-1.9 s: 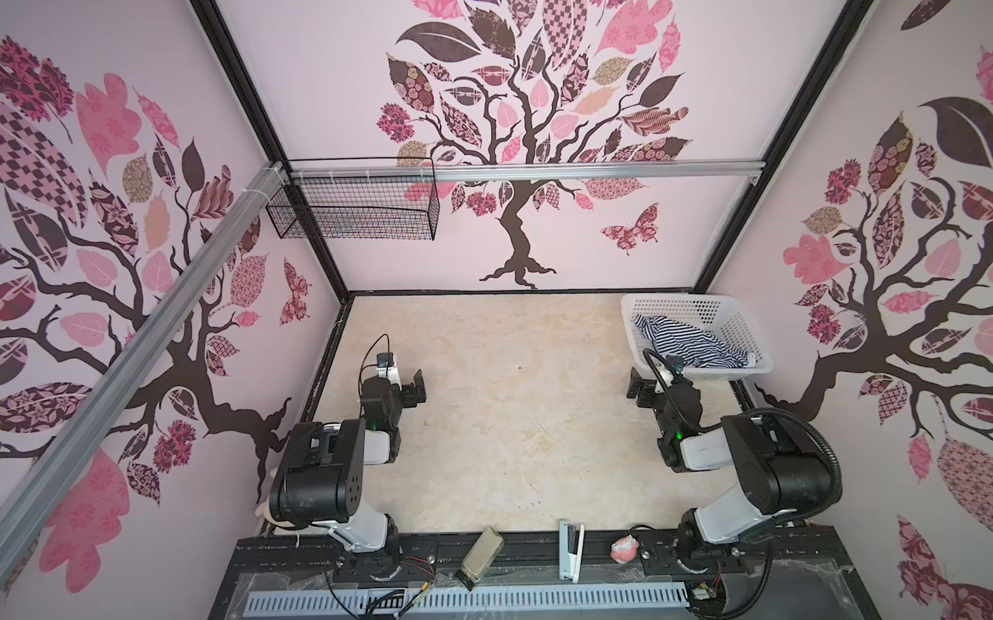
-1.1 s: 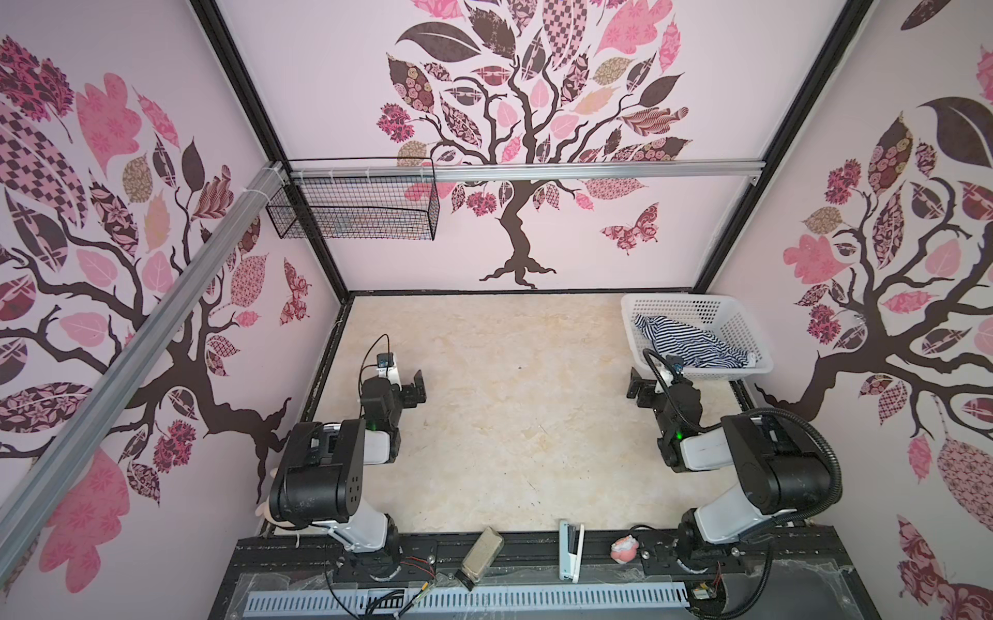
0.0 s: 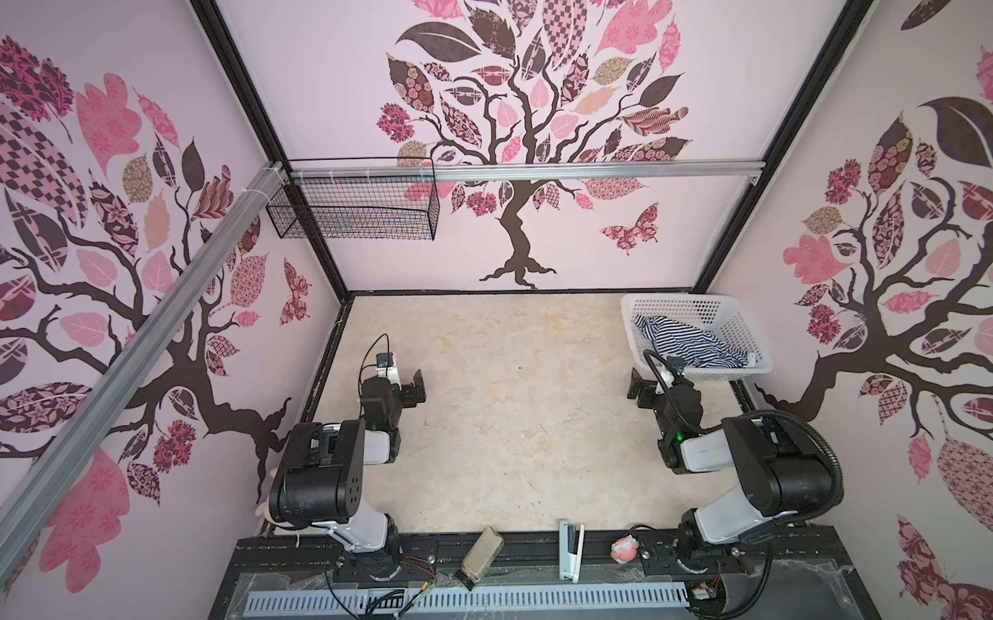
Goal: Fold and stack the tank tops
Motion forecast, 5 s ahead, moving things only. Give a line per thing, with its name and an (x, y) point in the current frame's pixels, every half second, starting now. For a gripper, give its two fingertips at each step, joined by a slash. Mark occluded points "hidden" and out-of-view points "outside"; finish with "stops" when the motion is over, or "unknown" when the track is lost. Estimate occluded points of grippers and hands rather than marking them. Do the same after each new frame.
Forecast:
navy and white striped tank top: (687, 344) (687, 344) (687, 344) (687, 344) (687, 344) (685, 343) (677, 296) (638, 288) (528, 333) (520, 363) (541, 386)
left gripper: (379, 370)/(419, 370) (368, 344)/(413, 345) (385, 366)/(425, 375) (399, 380)/(438, 394) (400, 386)/(438, 401) (399, 389)/(437, 405) (398, 387)/(435, 401) (387, 379)/(426, 392) (384, 377)/(422, 391) (387, 378)/(425, 393) (391, 380)/(430, 395)
right gripper: (633, 367)/(673, 367) (653, 345)/(694, 350) (668, 333)/(705, 343) (635, 303)/(669, 314) (638, 316)/(669, 324) (652, 319)/(667, 324) (693, 247)/(697, 252) (677, 197)/(679, 202) (545, 260)/(545, 266) (530, 309)/(530, 315) (551, 349)/(551, 355)

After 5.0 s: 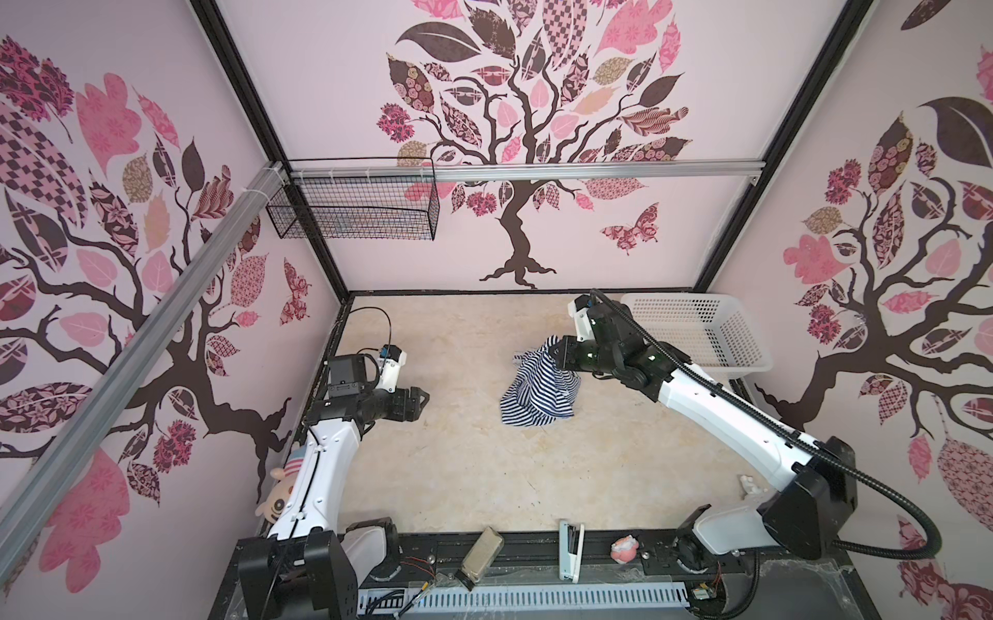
navy and white striped tank top: (541, 386) (523, 378) (517, 386) (516, 385) (515, 384) (515, 384) (520, 384) (514, 371) (462, 372) (437, 392) (434, 401)
left gripper: (391, 380)/(430, 395) (408, 384)/(444, 403) (425, 381)/(453, 403) (452, 385)/(468, 409) (461, 386)/(472, 411) (467, 386)/(476, 408) (475, 395)/(476, 401) (463, 330)/(464, 336) (432, 298)/(434, 304) (417, 315)/(419, 321) (413, 329)/(415, 335)
right gripper: (551, 349)/(551, 355) (489, 344)/(490, 350) (495, 357)/(515, 364) (535, 372)/(536, 389) (549, 377)/(545, 397) (554, 378)/(548, 398) (560, 380)/(554, 400) (558, 379)/(551, 399) (551, 375)/(540, 395) (513, 369)/(501, 389) (487, 372)/(478, 390)

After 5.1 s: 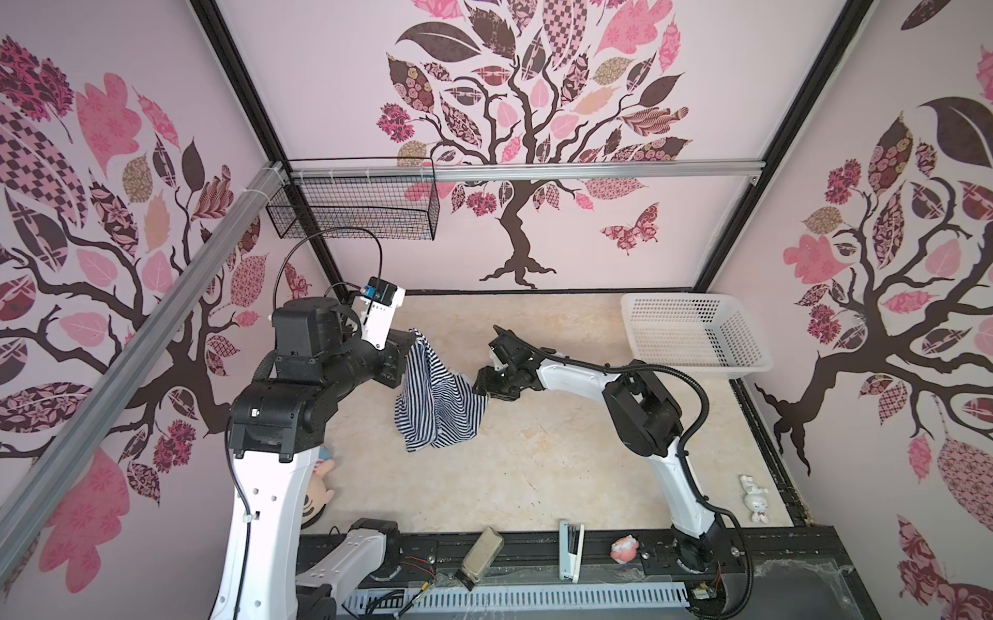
navy and white striped tank top: (434, 401) (452, 398) (481, 360) (478, 363) (478, 360) (496, 363) (499, 383) (495, 406) (500, 425) stops
left gripper: (413, 332)/(414, 338) (391, 335)/(393, 341) (382, 329)/(383, 335) (378, 330)/(380, 336) (383, 330)/(384, 336) (412, 352)/(413, 359) (457, 374)/(458, 380) (501, 388)/(501, 402) (517, 402)/(518, 432) (450, 402)/(463, 427) (425, 398)/(448, 420)
right gripper: (482, 374)/(475, 391) (500, 357)/(500, 363) (562, 305)/(562, 312) (561, 308)/(561, 314) (557, 303)/(557, 309) (549, 294)/(551, 299) (549, 307)/(552, 321) (572, 342)/(568, 365) (586, 395)/(575, 415) (565, 461)/(556, 484) (534, 490)/(539, 515)

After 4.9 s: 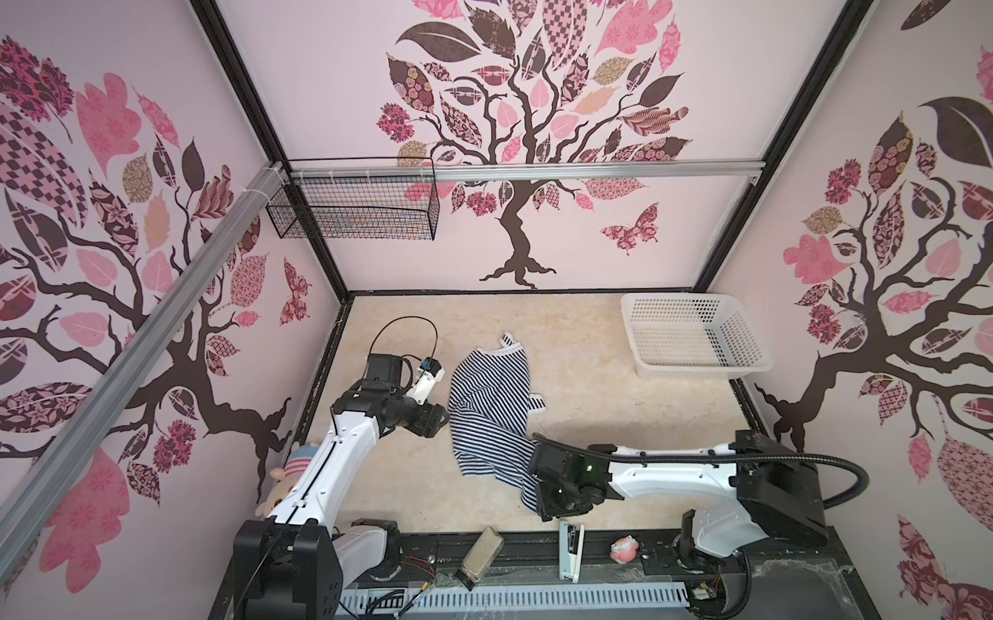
navy and white striped tank top: (500, 425) (500, 425) (496, 415) (497, 405) (507, 397) (510, 394) (510, 394) (509, 394) (515, 388) stops
left gripper: (425, 397)/(448, 419) (423, 403)/(448, 425) (420, 406)/(446, 428) (427, 407)/(450, 429) (470, 417)/(473, 445) (487, 425)/(487, 453) (493, 434)/(492, 452) (496, 443)/(495, 450) (479, 395)/(479, 401) (472, 386)/(473, 392) (472, 404)/(475, 420)
right gripper: (534, 488)/(540, 516) (535, 496)/(538, 508) (513, 462)/(515, 468) (529, 393)/(530, 399) (554, 364)/(555, 370) (562, 360)/(563, 367) (563, 360)/(565, 366) (563, 361)/(565, 367) (569, 355)/(571, 361) (577, 353)/(579, 360) (579, 357)/(580, 363)

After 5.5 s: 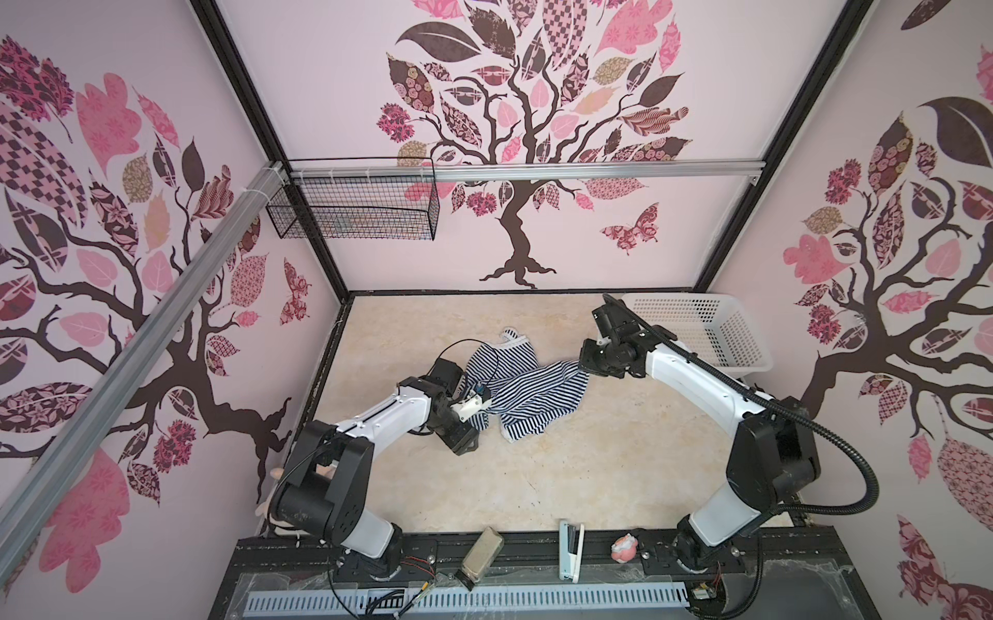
navy and white striped tank top: (521, 388) (521, 388) (521, 388) (520, 383) (513, 363) (506, 343) (507, 360) (507, 362) (510, 274) (507, 332) (510, 371)
left gripper: (473, 422)/(476, 448) (472, 422)/(474, 441) (471, 422)/(472, 434) (463, 412)/(463, 418) (426, 363)/(427, 369) (389, 314)/(390, 320) (382, 289)/(384, 295) (396, 258)/(398, 265) (404, 215)/(406, 221) (419, 352)/(422, 357) (427, 411)/(430, 415)
right gripper: (580, 360)/(582, 366) (581, 360)/(582, 366) (581, 361)/(583, 367) (587, 354)/(589, 360) (615, 316)/(616, 322) (643, 279)/(643, 285) (635, 267)/(635, 273) (614, 249)/(614, 255) (614, 224)/(614, 230) (597, 354)/(599, 360) (598, 414)/(600, 421)

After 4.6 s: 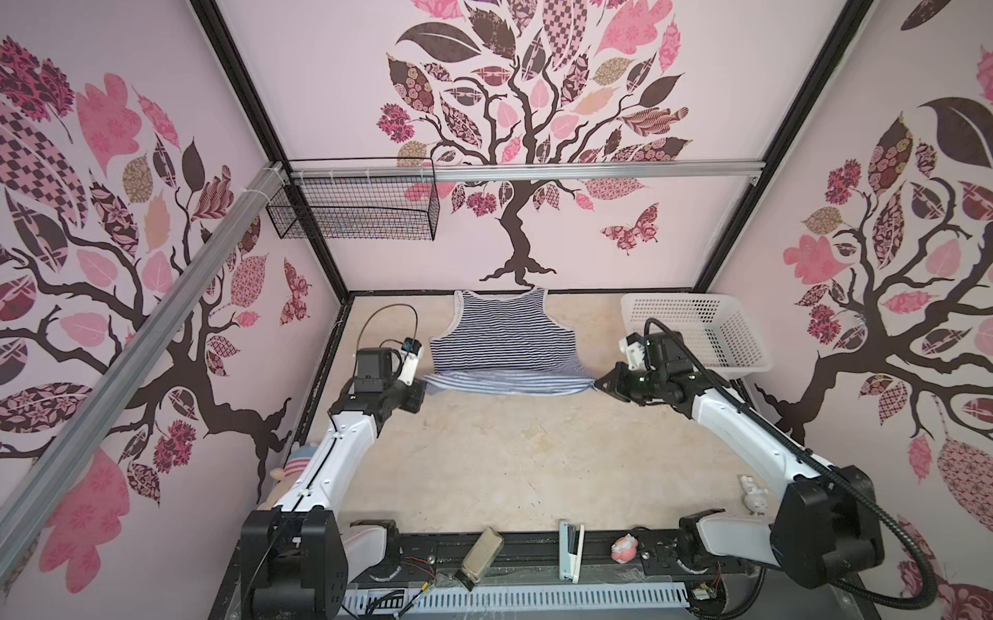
navy and white striped tank top: (506, 344) (511, 378) (511, 384) (511, 388) (511, 389) (511, 390) (511, 393) (511, 395) (511, 395) (511, 395) (498, 395)
left gripper: (422, 380)/(425, 384) (428, 419)/(431, 423) (431, 439)/(433, 445) (424, 435)/(433, 453) (433, 433)/(443, 450) (439, 452)/(442, 460) (444, 461)/(447, 472) (453, 371)/(467, 385) (465, 321)/(483, 330) (462, 323)/(471, 327) (440, 329)/(446, 332)
right gripper: (594, 380)/(596, 386) (599, 423)/(600, 429) (602, 431)/(604, 437) (603, 430)/(616, 442) (591, 429)/(593, 446) (591, 437)/(591, 445) (601, 404)/(601, 419) (586, 407)/(585, 426) (586, 415)/(583, 436) (589, 422)/(590, 431) (580, 392)/(582, 398)

